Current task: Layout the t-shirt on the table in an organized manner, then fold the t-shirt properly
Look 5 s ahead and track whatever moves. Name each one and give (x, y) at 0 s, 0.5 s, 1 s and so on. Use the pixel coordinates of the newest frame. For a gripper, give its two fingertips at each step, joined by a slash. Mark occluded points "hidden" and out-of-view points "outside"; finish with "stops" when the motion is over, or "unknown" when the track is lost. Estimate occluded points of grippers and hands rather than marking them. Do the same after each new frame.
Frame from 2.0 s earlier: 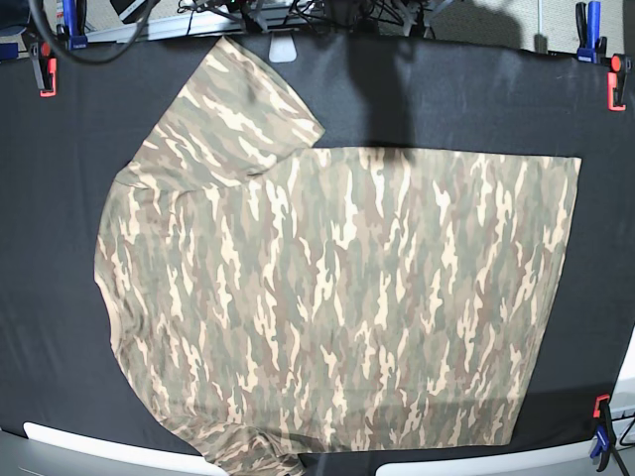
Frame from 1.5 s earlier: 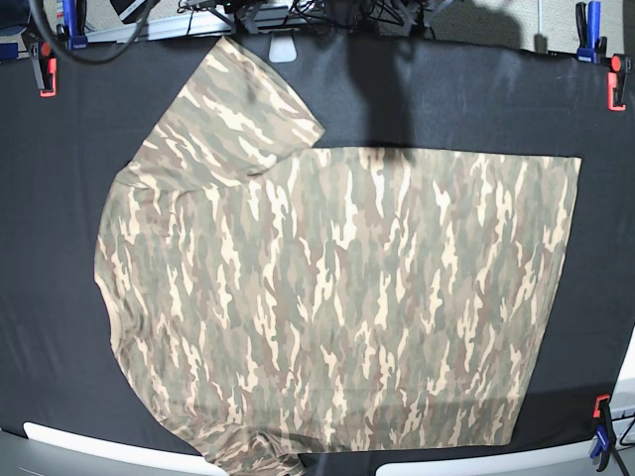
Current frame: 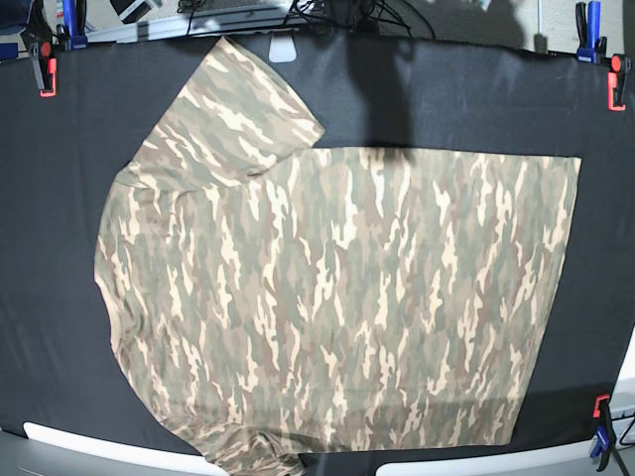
camouflage t-shirt: (317, 282) (317, 282) (317, 282) (317, 282) (317, 282) (317, 282) (317, 282) (317, 284) (318, 281) (319, 266) (321, 252)
robot's left gripper: outside (526, 101)/(510, 83) (558, 153)/(548, 135) (561, 177)/(553, 159) (555, 166)/(554, 165) (553, 167)/(552, 165) (553, 167)/(553, 165) (553, 167)/(552, 165) (549, 151)/(549, 150) (553, 106)/(552, 104) (552, 119)/(551, 118)
robot's right gripper: outside (96, 103)/(86, 111) (90, 124)/(65, 144) (89, 128)/(64, 149) (99, 130)/(77, 155) (115, 125)/(105, 151) (164, 141)/(161, 165) (171, 161)/(171, 163) (150, 148)/(149, 148) (121, 85)/(121, 85) (140, 90)/(127, 115)

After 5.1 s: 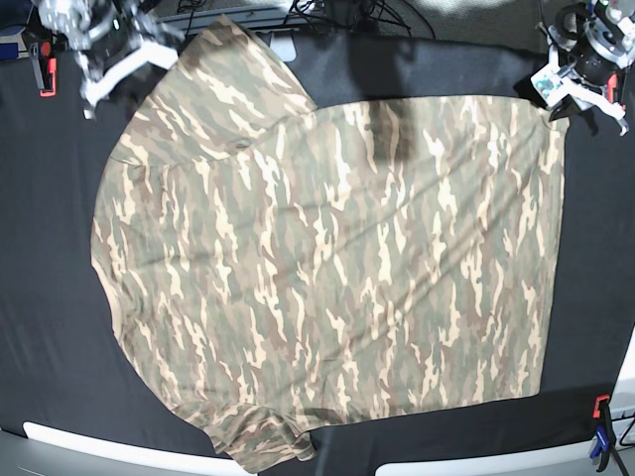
camouflage t-shirt: (321, 249) (321, 250) (321, 252) (317, 231) (314, 223) (317, 241) (319, 259) (317, 272) (317, 278) (317, 283) (319, 282)
robot's left gripper: (552, 119)/(551, 117) (552, 119)/(551, 117) (552, 119)/(551, 117) (551, 103)/(550, 101) (549, 68)/(548, 67) (567, 79)/(566, 78) (592, 148)/(591, 147) (570, 204)/(569, 203) (558, 217)/(557, 217) (557, 241)/(555, 240) (548, 239)/(546, 238)
robot's right gripper: (147, 98)/(133, 123) (183, 110)/(173, 135) (187, 125)/(187, 126) (158, 100)/(158, 101) (132, 65)/(131, 66) (130, 77)/(129, 78) (126, 172)/(125, 173) (111, 224)/(110, 224) (134, 244)/(133, 244) (146, 269)/(146, 270) (134, 279)/(133, 280)

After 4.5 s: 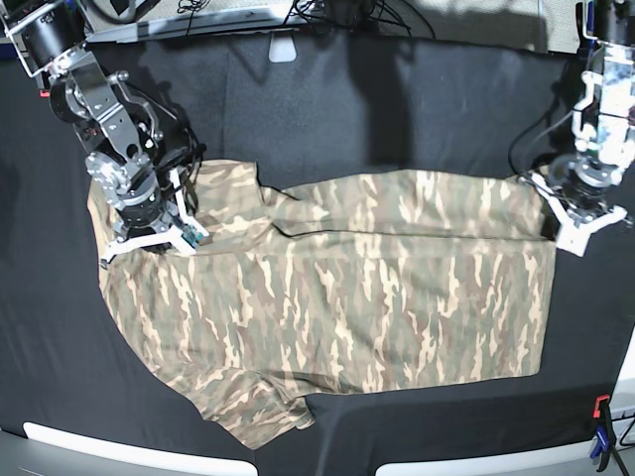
camouflage t-shirt: (317, 283) (319, 282) (319, 282) (319, 282) (319, 282) (319, 282) (319, 282) (319, 282) (319, 282) (319, 281) (315, 249)
robot's left gripper: (557, 241)/(555, 240) (548, 239)/(546, 238) (586, 253)/(570, 244) (555, 167)/(546, 149) (558, 163)/(552, 152) (536, 156)/(536, 155) (533, 156)/(532, 155) (532, 160)/(532, 159) (532, 160)/(532, 159) (532, 160)/(532, 160) (550, 136)/(550, 135)
robot's right gripper: (146, 269)/(146, 270) (134, 279)/(133, 280) (125, 288)/(114, 297) (143, 243)/(131, 253) (150, 217)/(137, 228) (157, 184)/(137, 204) (129, 188)/(111, 208) (136, 170)/(121, 191) (148, 162)/(131, 184) (125, 180)/(112, 197) (92, 161)/(91, 162)

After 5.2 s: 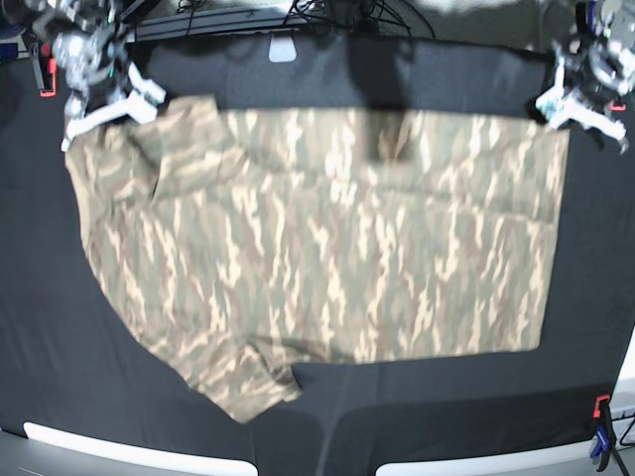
camouflage t-shirt: (313, 236) (315, 205) (316, 194) stops
robot's left gripper: (562, 114)/(561, 114) (574, 70)/(574, 69) (576, 65)/(575, 65) (595, 79)/(591, 70) (617, 185)/(608, 178) (619, 256)/(610, 254) (633, 286)/(627, 288) (579, 308)/(565, 311) (568, 286)/(554, 290) (537, 288)/(532, 289) (535, 290)/(534, 290)
robot's right gripper: (96, 135)/(95, 136) (103, 94)/(102, 95) (94, 98)/(92, 100) (99, 99)/(94, 103) (76, 197)/(69, 200) (97, 272)/(87, 274) (82, 332)/(65, 331) (102, 332)/(87, 331) (143, 334)/(128, 333) (144, 340)/(129, 340) (147, 367)/(121, 367)

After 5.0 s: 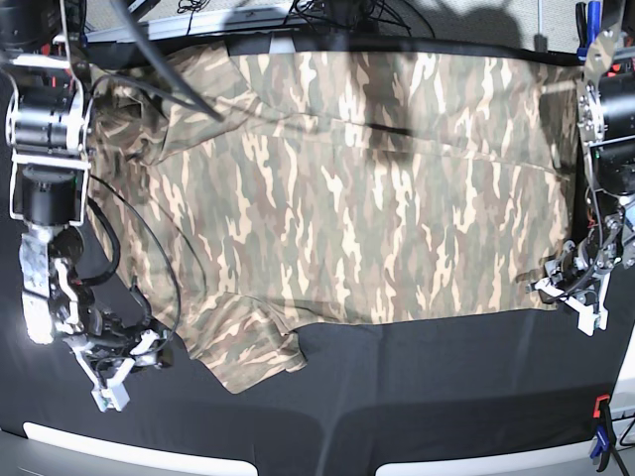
camouflage t-shirt: (316, 191) (316, 191) (316, 191) (316, 192) (316, 194) (317, 191) (318, 173) (316, 147) (315, 141) stops
robot's left gripper: (535, 290)/(534, 290) (528, 292)/(527, 292) (528, 293)/(527, 293) (527, 296)/(527, 296) (522, 301)/(522, 301) (558, 301)/(557, 301) (585, 263)/(585, 263) (582, 210)/(581, 210) (581, 187)/(581, 187) (600, 197)/(576, 198) (604, 229)/(577, 229)
robot's right gripper: (147, 367)/(121, 367) (133, 319)/(106, 322) (148, 294)/(124, 297) (145, 295)/(143, 295) (135, 316)/(133, 317) (107, 308)/(106, 309) (98, 264)/(96, 264) (87, 192)/(85, 193) (97, 169)/(95, 170) (101, 206)/(80, 212) (162, 278)/(141, 283)

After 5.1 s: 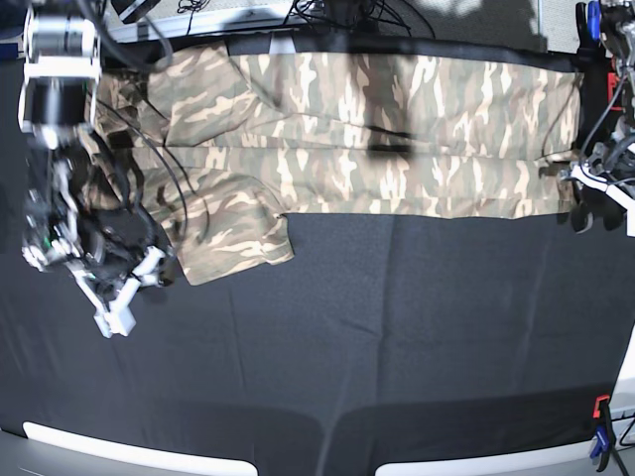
robot's left gripper: (602, 228)/(575, 229) (598, 228)/(572, 228) (598, 228)/(572, 228) (598, 227)/(572, 228) (598, 227)/(572, 228) (598, 227)/(572, 228) (598, 227)/(572, 228) (594, 199)/(568, 200) (584, 157)/(562, 162) (546, 160)/(545, 160) (589, 166)/(587, 166)
robot's right gripper: (171, 282)/(150, 287) (196, 272)/(176, 278) (207, 265)/(206, 265) (196, 278)/(195, 278) (248, 165)/(247, 166) (274, 120)/(273, 122) (303, 84)/(288, 109) (249, 153)/(229, 174) (196, 186)/(173, 203) stops

